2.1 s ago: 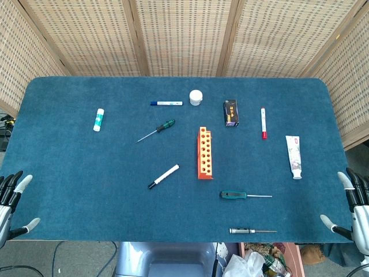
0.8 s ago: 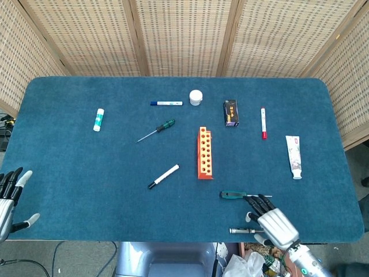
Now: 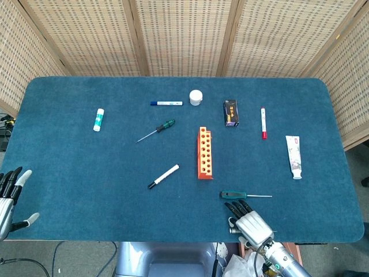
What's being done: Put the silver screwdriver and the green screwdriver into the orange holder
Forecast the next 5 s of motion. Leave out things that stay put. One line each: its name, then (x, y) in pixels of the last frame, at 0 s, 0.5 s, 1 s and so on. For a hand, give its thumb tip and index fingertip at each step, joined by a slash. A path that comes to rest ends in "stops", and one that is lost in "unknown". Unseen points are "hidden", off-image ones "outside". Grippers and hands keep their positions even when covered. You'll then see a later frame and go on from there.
silver screwdriver: (249, 231) (249, 230) (246, 226) (242, 216) (234, 199) (221, 174) (203, 157) (205, 153) (206, 155) (207, 156) (208, 159)
right robot hand: (239, 238)/(232, 226) (240, 235)/(235, 226) (238, 233)/(235, 226) (234, 223)/(233, 216) (228, 204)/(228, 196) (216, 177)/(219, 168) (200, 159)/(204, 147) (201, 155)/(205, 144) (203, 157)/(207, 146) (204, 158)/(208, 147) (205, 162)/(209, 151)

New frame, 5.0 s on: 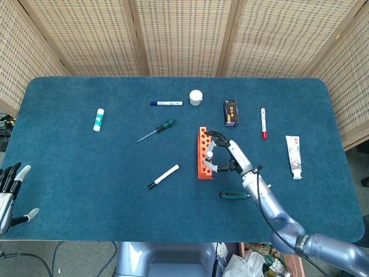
silver screwdriver: (208, 159) (208, 162) (209, 165) (209, 166) (207, 166) (206, 167) (203, 168) (207, 165) stops
right robot hand: (205, 162)/(209, 151) (205, 165)/(209, 155) (205, 168)/(208, 159) (205, 168)/(208, 159) (204, 168)/(207, 159) (203, 170)/(206, 162) (203, 171)/(203, 163) (206, 169)/(205, 159) (211, 171)/(208, 152) (226, 179)/(223, 149) (241, 200)/(236, 169)

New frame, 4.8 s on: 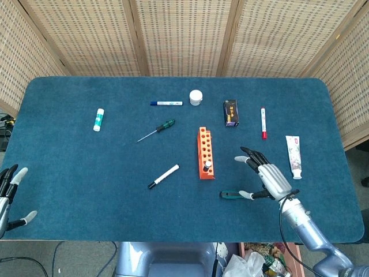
green screwdriver: (242, 195) (242, 195) (242, 195) (242, 195) (241, 194) (238, 190) (235, 174) (232, 144) (208, 131) (199, 133) (202, 131)
right robot hand: (239, 192)/(235, 159) (244, 211)/(238, 185) (239, 203)/(236, 185) (237, 201)/(235, 188) (234, 199)/(233, 188) (230, 194)/(229, 184) (229, 178)/(231, 166) (228, 149)/(231, 137) (204, 136)/(207, 121) (195, 138)/(200, 122) (198, 136)/(203, 120)

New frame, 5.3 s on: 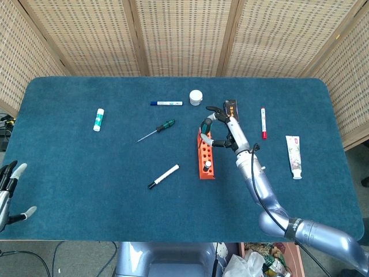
green screwdriver: (204, 130) (207, 131) (208, 131) (211, 131) (213, 131) (214, 134) (212, 138) (210, 142) (208, 145) (204, 149) (202, 153)
orange holder: (205, 154) (205, 154) (205, 154) (205, 154) (205, 154) (205, 154) (205, 154) (205, 154) (204, 155) (201, 157) (199, 160)
right robot hand: (201, 134)/(206, 119) (203, 136)/(209, 120) (205, 136)/(210, 120) (208, 135)/(213, 120) (210, 136)/(214, 121) (210, 137)/(213, 125) (209, 141)/(211, 130) (207, 146)/(209, 134) (205, 148)/(207, 137) (202, 152)/(203, 141) (200, 157)/(200, 147)

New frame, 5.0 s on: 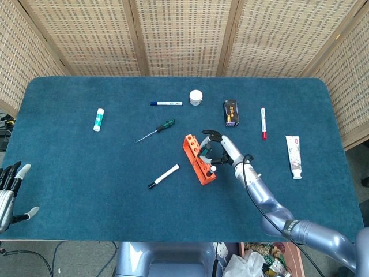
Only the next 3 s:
right robot hand: (200, 156)/(200, 147) (198, 163)/(200, 150) (194, 161)/(196, 148) (187, 159)/(189, 145) (183, 156)/(185, 142) (189, 154)/(189, 137) (219, 153)/(218, 110)

